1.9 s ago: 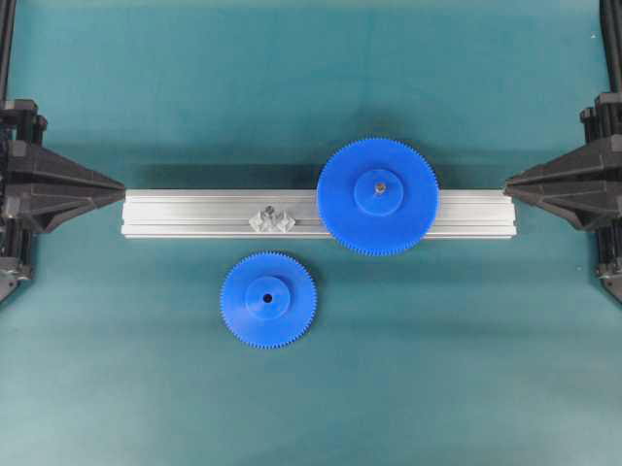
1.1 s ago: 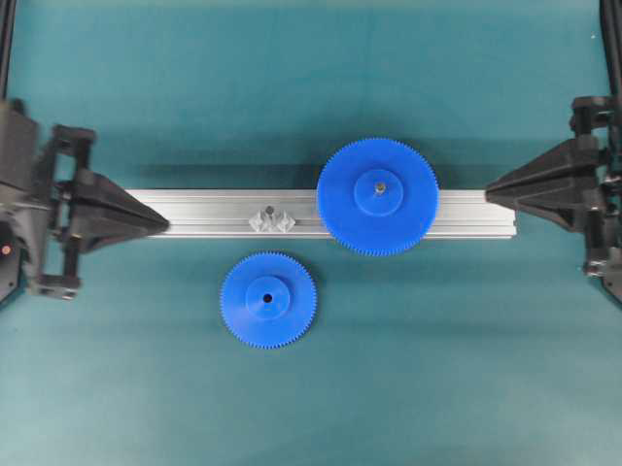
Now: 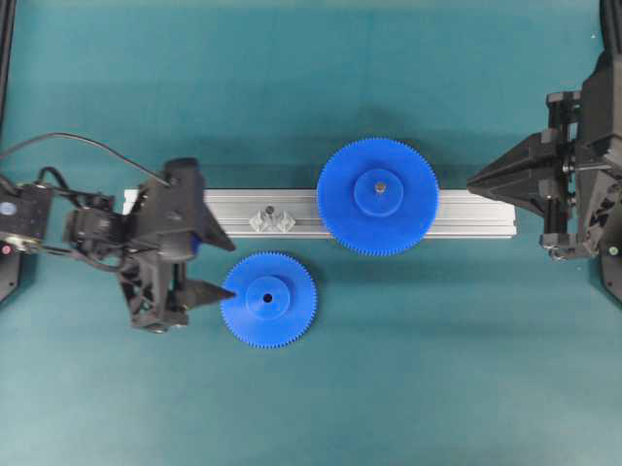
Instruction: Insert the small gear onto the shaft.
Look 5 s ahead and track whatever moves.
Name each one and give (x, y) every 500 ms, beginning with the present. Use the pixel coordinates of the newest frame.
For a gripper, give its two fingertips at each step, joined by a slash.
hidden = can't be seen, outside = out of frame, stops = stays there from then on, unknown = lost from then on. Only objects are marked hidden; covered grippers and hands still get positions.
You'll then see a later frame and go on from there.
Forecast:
small blue gear: (268, 300) (268, 300) (268, 300) (268, 300) (268, 300) (268, 300) (268, 300) (268, 300) (264, 300) (263, 283) (268, 237)
robot's left gripper: (245, 243)/(242, 303) (269, 253)/(266, 317) (275, 259)/(268, 321) (280, 260)/(274, 322) (288, 263)/(282, 324) (288, 265)/(283, 326) (288, 270)/(284, 332) (289, 272)/(285, 332) (276, 277)/(272, 325) (283, 258)/(281, 310) (283, 186)/(283, 240)
robot's right gripper: (476, 184)/(477, 173) (464, 191)/(466, 181) (463, 184)/(464, 174) (465, 185)/(466, 175) (474, 185)/(476, 175) (481, 186)/(482, 177) (482, 188)/(484, 178) (486, 187)/(488, 178) (488, 188)/(489, 179) (490, 185)/(492, 175) (498, 183)/(499, 173)

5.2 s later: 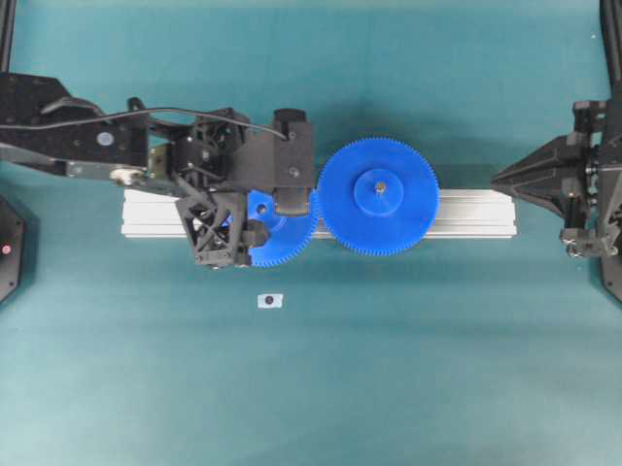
small blue gear: (268, 217) (271, 206) (279, 209) (278, 208) (273, 210) (273, 210) (279, 199) (269, 196) (275, 209) (276, 215) (272, 212)
robot's left gripper: (284, 184)/(283, 238) (288, 176)/(289, 228) (295, 180)/(296, 231) (271, 180)/(273, 230) (262, 181)/(264, 231) (269, 179)/(271, 229) (271, 169)/(275, 218) (259, 167)/(263, 216) (272, 199)/(274, 250) (260, 184)/(264, 233) (260, 176)/(263, 226)

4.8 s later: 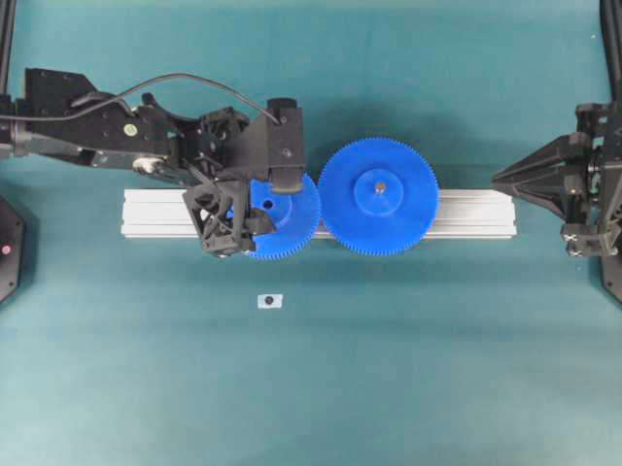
robot's left gripper: (260, 176)/(263, 226) (264, 173)/(266, 226) (270, 165)/(272, 225) (267, 160)/(271, 221) (232, 169)/(232, 233) (209, 173)/(207, 241) (183, 177)/(179, 248) (162, 174)/(158, 245) (160, 172)/(155, 244) (152, 173)/(149, 245) (152, 176)/(149, 246)
robot's right gripper: (501, 181)/(502, 171) (501, 181)/(502, 171) (501, 181)/(502, 172) (501, 181)/(503, 171) (519, 183)/(520, 173) (520, 183)/(521, 174) (529, 180)/(530, 171) (529, 182)/(530, 172) (539, 186)/(540, 176) (541, 187)/(542, 177) (542, 179)/(543, 169)

